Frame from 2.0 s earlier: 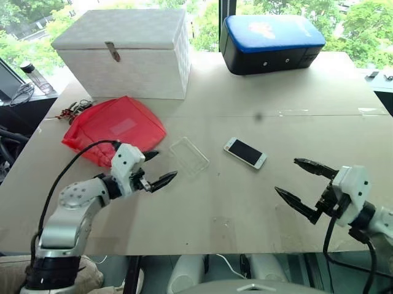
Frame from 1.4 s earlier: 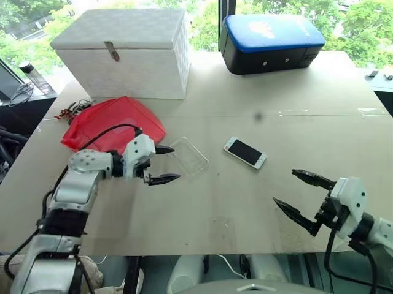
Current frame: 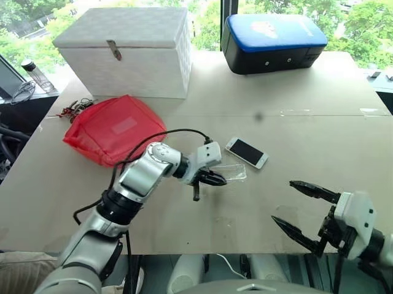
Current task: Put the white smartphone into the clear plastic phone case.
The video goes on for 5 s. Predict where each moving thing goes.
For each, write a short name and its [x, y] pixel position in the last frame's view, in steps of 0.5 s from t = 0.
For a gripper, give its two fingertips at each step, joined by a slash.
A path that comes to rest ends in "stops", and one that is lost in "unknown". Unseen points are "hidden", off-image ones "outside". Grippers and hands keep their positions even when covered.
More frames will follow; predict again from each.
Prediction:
white smartphone: [246, 153] [246, 152] [245, 152] [243, 152] [236, 152] [231, 156] [226, 163] [225, 172] [226, 179] stops
clear plastic phone case: [223, 173] [224, 174] [222, 175] [220, 176] [214, 177] [212, 177] [216, 176] [218, 177] [217, 183] stops
left gripper: [225, 179]/[227, 183] [213, 175]/[217, 186] [194, 169]/[202, 189] [180, 164]/[190, 191] [167, 162]/[175, 191] [160, 164]/[170, 192] [157, 169]/[169, 195] [156, 173]/[168, 198] [154, 174]/[167, 199] [159, 172]/[172, 197] [176, 169]/[189, 195]
right gripper: [289, 183]/[271, 216] [279, 171]/[263, 198] [268, 156]/[254, 179] [259, 146]/[246, 165] [249, 145]/[239, 164] [241, 148]/[233, 168] [234, 153]/[231, 174] [230, 161]/[233, 183] [230, 165]/[237, 188] [228, 163]/[237, 186] [229, 163]/[240, 186]

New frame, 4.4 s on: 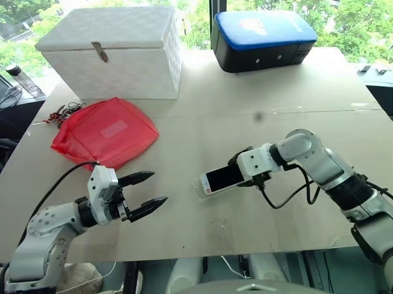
white smartphone: [225, 178] [227, 179] [227, 178] [227, 178] [225, 178] [225, 172] [227, 165] [226, 165] [225, 164] [228, 165] [229, 165]
clear plastic phone case: [216, 183] [218, 184] [218, 184] [217, 184] [216, 183] [217, 171] [219, 162] stops
left gripper: [155, 173]/[168, 197] [177, 167]/[190, 194] [174, 174]/[187, 200] [170, 179]/[183, 204] [166, 184]/[178, 210] [163, 179]/[176, 204] [164, 167]/[178, 189] [165, 166]/[178, 189] [157, 164]/[170, 187] [160, 162]/[173, 184] [172, 153]/[183, 169]
right gripper: [228, 163]/[236, 186] [228, 164]/[239, 186] [230, 163]/[243, 188] [220, 164]/[233, 191] [205, 167]/[217, 195] [197, 157]/[201, 185] [203, 147]/[201, 171] [209, 155]/[209, 159] [208, 161]/[208, 164] [212, 158]/[212, 161] [230, 156]/[229, 159]

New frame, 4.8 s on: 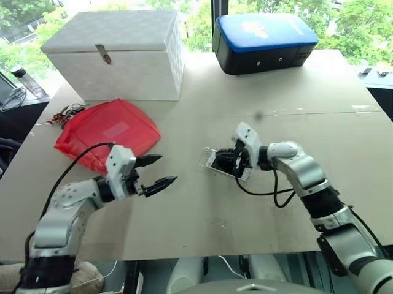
clear plastic phone case: [221, 162] [222, 161] [224, 166] [228, 170] [231, 165] [233, 165] [236, 166] [236, 166] [235, 167] [233, 168] [235, 170]
left gripper: [163, 156]/[177, 176] [187, 150]/[192, 158] [201, 156]/[201, 159] [205, 166]/[206, 168] [208, 167]/[209, 170] [211, 171]/[212, 173] [214, 162]/[215, 164] [222, 157]/[222, 160] [228, 165]/[228, 167] [227, 167]/[227, 170] [227, 168]/[228, 171]
right gripper: [216, 153]/[216, 156] [250, 162]/[249, 164] [258, 169]/[257, 172] [250, 170]/[250, 173] [250, 160]/[250, 163] [253, 160]/[253, 163] [266, 156]/[266, 158] [261, 150]/[260, 153] [246, 152]/[245, 155] [244, 156]/[244, 158] [249, 162]/[248, 164]

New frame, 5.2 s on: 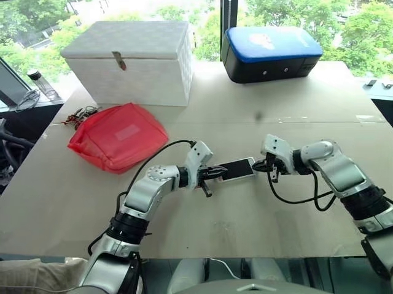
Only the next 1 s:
left gripper: [227, 168]/[228, 171] [223, 164]/[224, 167] [190, 158]/[204, 170]
right gripper: [253, 165]/[252, 167] [243, 162]/[243, 165] [286, 161]/[270, 178]

